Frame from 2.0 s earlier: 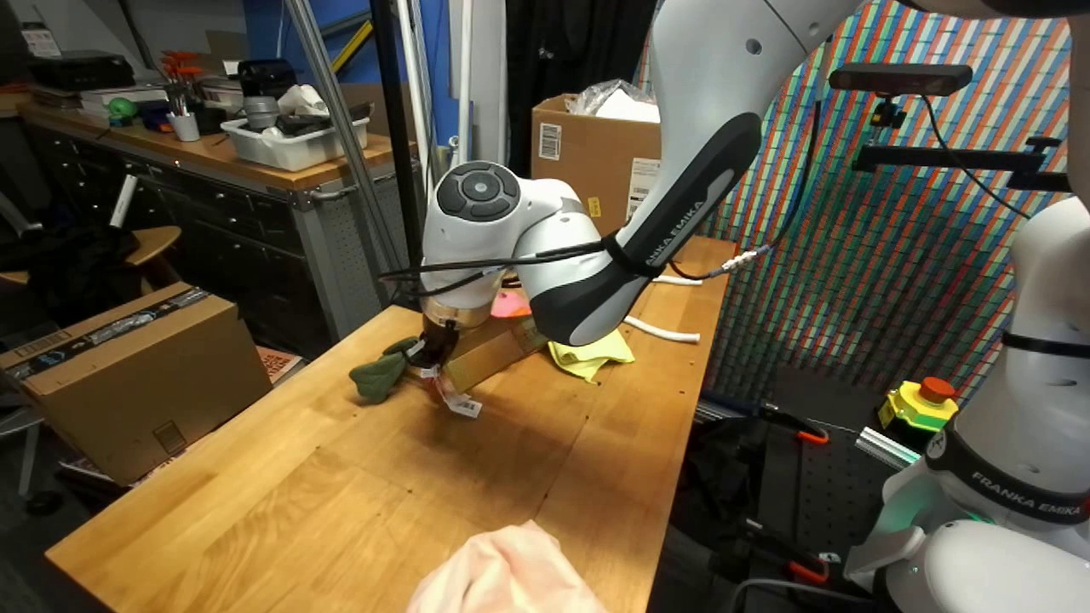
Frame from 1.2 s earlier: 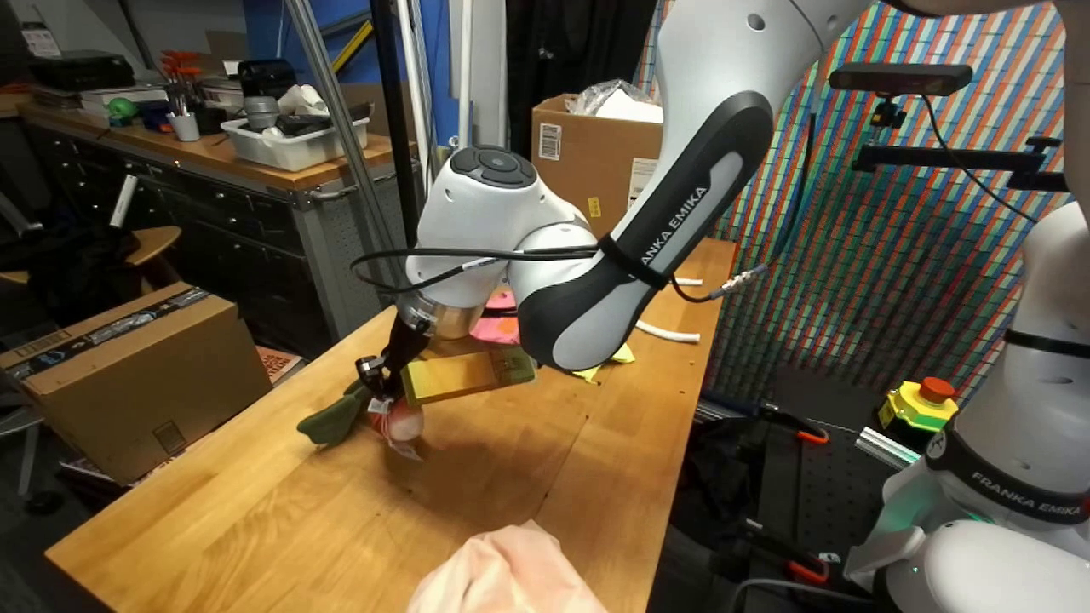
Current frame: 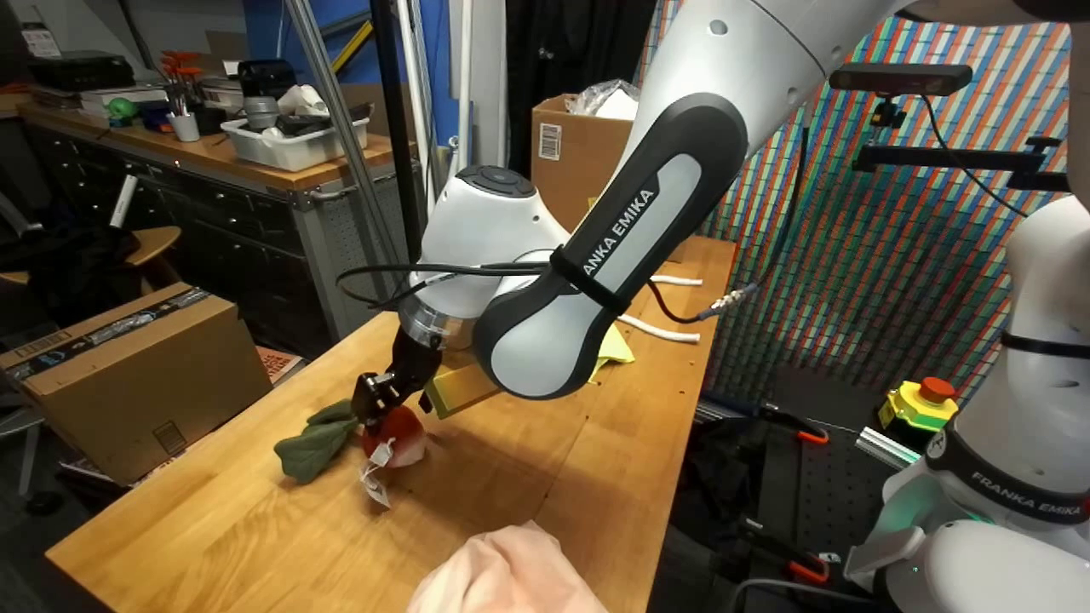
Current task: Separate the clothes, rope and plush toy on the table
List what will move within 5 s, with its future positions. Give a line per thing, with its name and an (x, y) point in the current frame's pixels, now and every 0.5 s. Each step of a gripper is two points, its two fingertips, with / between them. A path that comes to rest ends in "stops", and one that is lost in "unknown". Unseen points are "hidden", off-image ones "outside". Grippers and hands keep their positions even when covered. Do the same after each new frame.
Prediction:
red plush radish with green leaves: (354, 439) (367, 430) (373, 427) (364, 433) stops
gripper: (420, 408)/(372, 428) (445, 371)/(396, 401) (451, 370)/(402, 402) (416, 365)/(361, 402) (406, 305)/(348, 339) (450, 271)/(398, 300) (501, 274)/(450, 299) (543, 275)/(491, 302) (581, 287)/(530, 311) (602, 296)/(556, 323) (624, 292)/(589, 327)

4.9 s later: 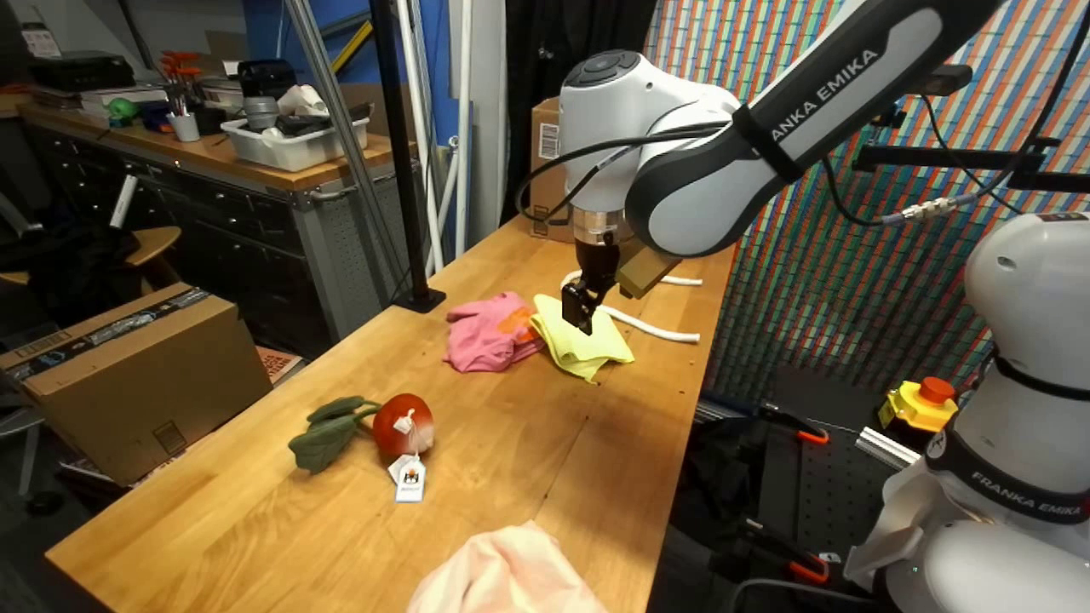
yellow cloth: (581, 339) (581, 339) (581, 339) (581, 339) (581, 339) (581, 339) (581, 339) (581, 339) (582, 341) (582, 359) (581, 377)
gripper: (622, 294)/(585, 328) (618, 290)/(587, 326) (611, 301)/(583, 337) (616, 314)/(589, 350) (591, 314)/(559, 344) (570, 328)/(536, 357) (564, 320)/(529, 345) (556, 315)/(532, 330) (547, 327)/(542, 329) (551, 338)/(546, 340) (547, 370)/(541, 371)

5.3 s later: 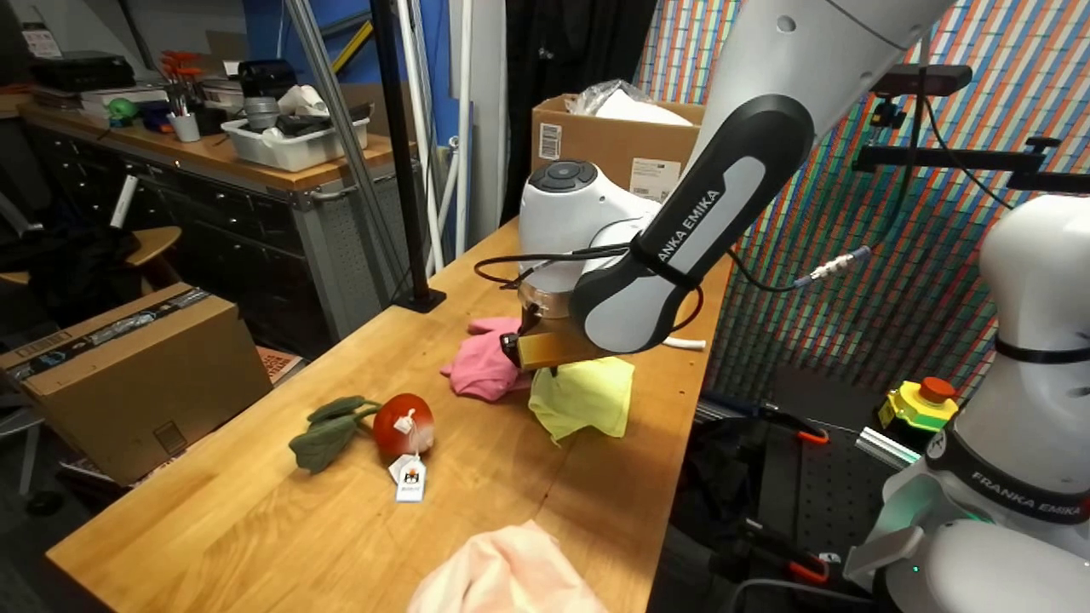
gripper: (549, 371)/(533, 374) (574, 358)/(530, 370) (574, 332)/(524, 354) (547, 305)/(500, 331) (525, 305)/(477, 328) (518, 320)/(470, 343) (522, 330)/(476, 354) (527, 337)/(484, 360) (528, 342)/(485, 365) (521, 325)/(479, 346) (520, 325)/(478, 346)

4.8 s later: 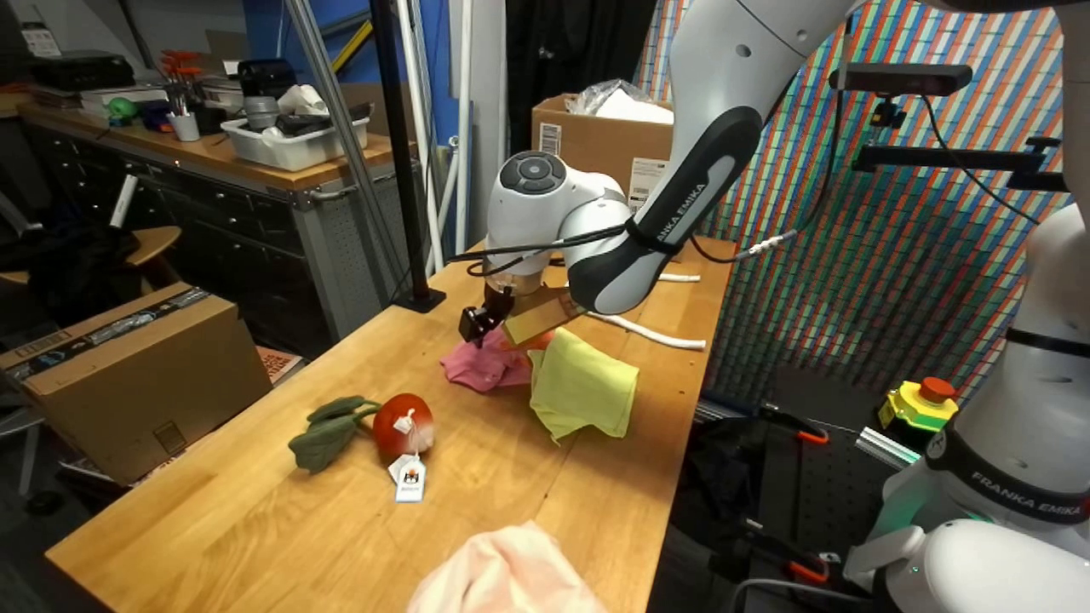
pink cloth with orange print: (490, 356) (490, 354) (493, 347) (495, 338) (497, 328) (499, 319) stops
gripper: (520, 322)/(478, 343) (520, 328)/(478, 349) (521, 323)/(480, 343) (520, 320)/(479, 339) (519, 309)/(479, 326) (516, 293)/(476, 309) (509, 291)/(468, 304) (498, 289)/(455, 301) (502, 279)/(455, 290) (530, 292)/(479, 307) (564, 318)/(510, 333)

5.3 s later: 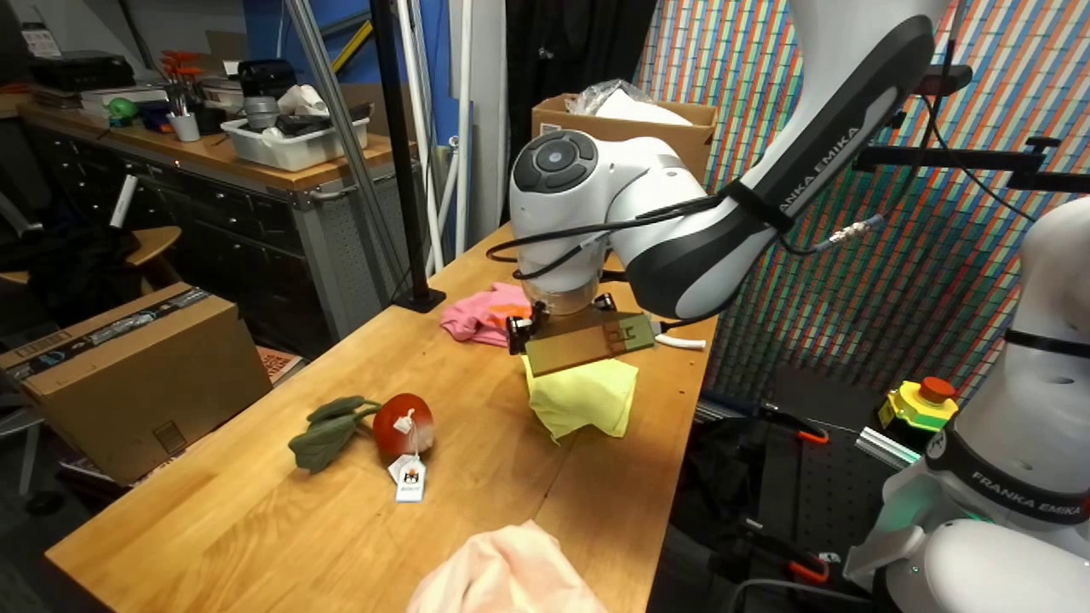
yellow cloth: (582, 387) (582, 387) (582, 387) (580, 390) (576, 396) (572, 401) (573, 405) stops
gripper: (587, 340)/(531, 355) (610, 366)/(556, 381) (612, 380)/(559, 396) (613, 393)/(562, 410) (606, 403)/(556, 422) (594, 418)/(545, 441) (586, 448)/(537, 475) (582, 438)/(533, 465) (580, 379)/(532, 402) (585, 351)/(539, 371) (588, 362)/(543, 383)

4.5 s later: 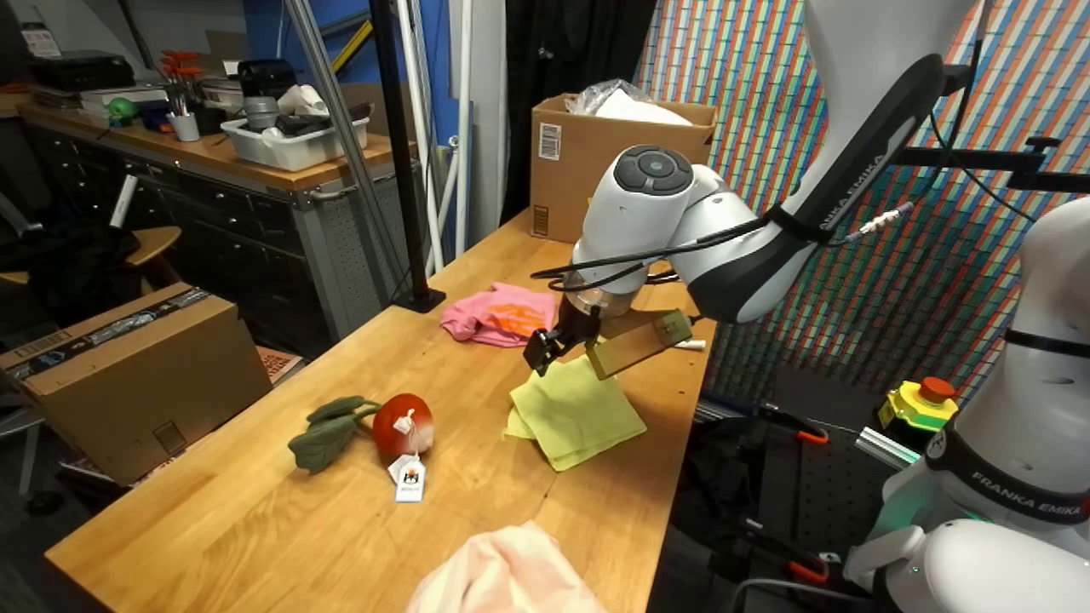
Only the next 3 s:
gripper: (585, 351)/(539, 371) (588, 363)/(543, 385) (591, 373)/(547, 396) (592, 384)/(547, 407) (599, 389)/(552, 412) (601, 344)/(552, 364) (647, 319)/(593, 346)

